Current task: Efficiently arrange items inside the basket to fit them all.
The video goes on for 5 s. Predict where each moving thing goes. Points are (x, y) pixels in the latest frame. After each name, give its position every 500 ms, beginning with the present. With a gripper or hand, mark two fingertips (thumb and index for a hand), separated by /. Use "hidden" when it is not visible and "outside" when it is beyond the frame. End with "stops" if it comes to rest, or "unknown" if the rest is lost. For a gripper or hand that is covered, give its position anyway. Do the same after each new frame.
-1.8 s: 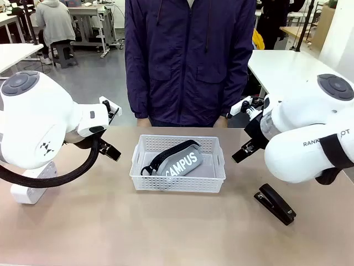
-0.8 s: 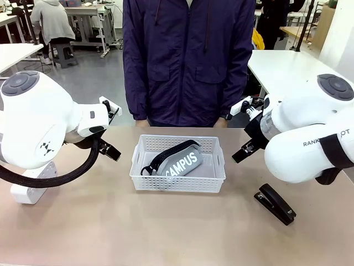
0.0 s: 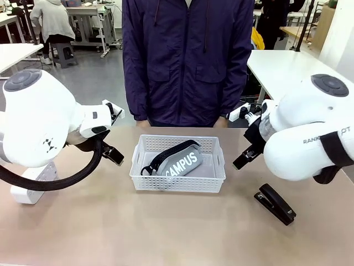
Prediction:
gray CAMPUS pencil case: (176, 161) (176, 161) (176, 161) (176, 161) (183, 153) (197, 155) (203, 161) stops
hand on the left: (150, 135)/(147, 142) (152, 133)/(148, 141) (159, 126)/(155, 136) (169, 132)/(157, 144) (181, 142)/(161, 153) (199, 147)/(189, 163) (193, 152)/(187, 169) (168, 145)/(163, 158) (143, 137)/(139, 146) (135, 137)/(131, 144) (131, 138)/(127, 146)
hand on the right: (211, 133)/(215, 141) (212, 132)/(215, 140) (203, 127)/(208, 136) (191, 127)/(196, 139) (188, 130)/(193, 140) (196, 129)/(203, 140) (200, 133)/(207, 143) (198, 133)/(203, 142) (196, 132)/(200, 140) (194, 132)/(198, 140) (193, 132)/(197, 140)
robot's left gripper: (120, 163)/(100, 151) (108, 150)/(89, 145) (32, 93)/(21, 112) outside outside outside outside (14, 121)/outside (19, 145)/outside (40, 136)/(11, 133) (40, 137)/(11, 133)
robot's right gripper: (254, 152)/(236, 165) (270, 129)/(253, 133) outside/(350, 99) outside outside outside stops

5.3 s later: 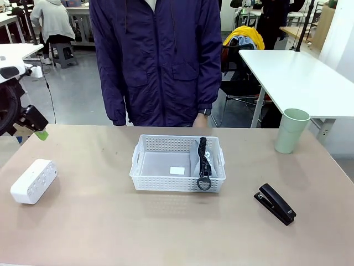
white power strip: (34, 181) (34, 181) (34, 181) (34, 181) (34, 181) (34, 181) (35, 181) (34, 167) (30, 137) (41, 124) (77, 127)
hand on the left: (129, 139)/(125, 146) (135, 137)/(131, 144) (140, 135)/(136, 142) (145, 134)/(141, 141) (148, 134)/(144, 141) (150, 134)/(146, 141) (154, 134)/(150, 142) (157, 134)/(153, 141) stops
hand on the right: (192, 132)/(196, 140) (197, 133)/(200, 140) (201, 133)/(205, 141) (205, 133)/(209, 141) (208, 133)/(212, 141) (211, 134)/(215, 141) (217, 134)/(220, 142) stops
robot's left gripper: (43, 139)/(15, 135) (41, 160)/(14, 157) (42, 179)/(15, 176) (40, 186)/(14, 182) (47, 193)/(22, 190) (38, 193)/(36, 193) (38, 192)/(34, 192) (45, 186)/(32, 186) (40, 140)/(25, 143) (41, 132)/(27, 137) (55, 137)/(41, 139)

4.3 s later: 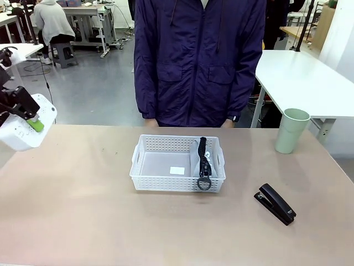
white power strip: (27, 122) (63, 126) (98, 129) (149, 131) (158, 141) (167, 151) (166, 155) (165, 160) stops
robot's left gripper: (40, 132)/(28, 136) (42, 133)/(28, 137) (99, 140)/(85, 138) (155, 141)/(144, 135) (172, 157)/(162, 149) (172, 159)/(163, 152) (171, 163)/(162, 156) (169, 169)/(160, 163) (169, 173)/(158, 164) (172, 174)/(156, 161) (171, 148)/(153, 137)

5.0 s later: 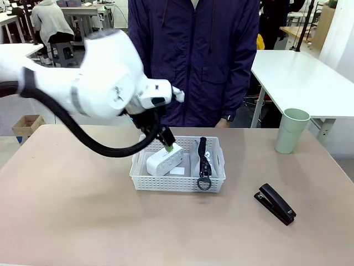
white power strip: (165, 160) (165, 160) (165, 160) (165, 168) (166, 174) stops
hand on the left: (155, 134)/(151, 141) (156, 120)/(154, 128) (167, 155)/(160, 162) (163, 156)/(158, 169) (160, 156)/(157, 173) (158, 137)/(153, 146) (148, 118)/(144, 122) (139, 131)/(135, 138) (136, 135)/(132, 143) (137, 136)/(134, 143) (144, 136)/(140, 143)
hand on the right: (215, 133)/(218, 141) (209, 119)/(209, 126) (167, 139)/(168, 152) (167, 150)/(166, 164) (167, 157)/(165, 172) (173, 134)/(174, 145) (185, 115)/(189, 119) (192, 130)/(196, 137) (197, 133)/(201, 140) (199, 133)/(203, 141) (206, 133)/(210, 141)
robot's left gripper: (171, 148)/(153, 137) (109, 119)/(94, 119) outside outside outside stops
robot's right gripper: outside outside outside outside outside outside outside outside (343, 154)/(330, 145) (286, 173)/(265, 174) (274, 192)/(254, 195)

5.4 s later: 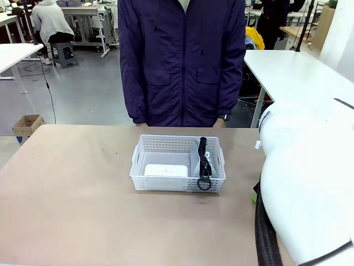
black stapler: hidden hidden hidden hidden hidden hidden hidden hidden (306, 178) (300, 176) (288, 172)
hand on the left: (149, 136)/(145, 143) (154, 134)/(151, 142) (158, 133)/(154, 141) stops
robot's right gripper: (276, 197)/(256, 200) (279, 190)/(259, 195) (283, 192)/(263, 200) (287, 199)/(267, 210) (285, 208)/(269, 217) (278, 212)/(274, 214) (281, 210)/(273, 214) (286, 196)/(277, 199) (314, 190)/(305, 190) (310, 190)/(302, 190) (302, 183)/(293, 182)

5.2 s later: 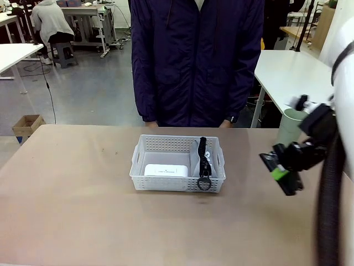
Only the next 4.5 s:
black stapler: (284, 170) (221, 153) (196, 144) (174, 136) (176, 142) (175, 145) (170, 148) (172, 154) (174, 159) (174, 160)
robot's right gripper: (281, 178)/(272, 177) (224, 158)/(215, 158) (201, 144)/(194, 148) (179, 135)/(175, 141) (183, 140)/(180, 147) (179, 145)/(177, 152) (174, 150)/(172, 156) (178, 153)/(175, 159) (181, 152)/(176, 162) (183, 148)/(175, 162)

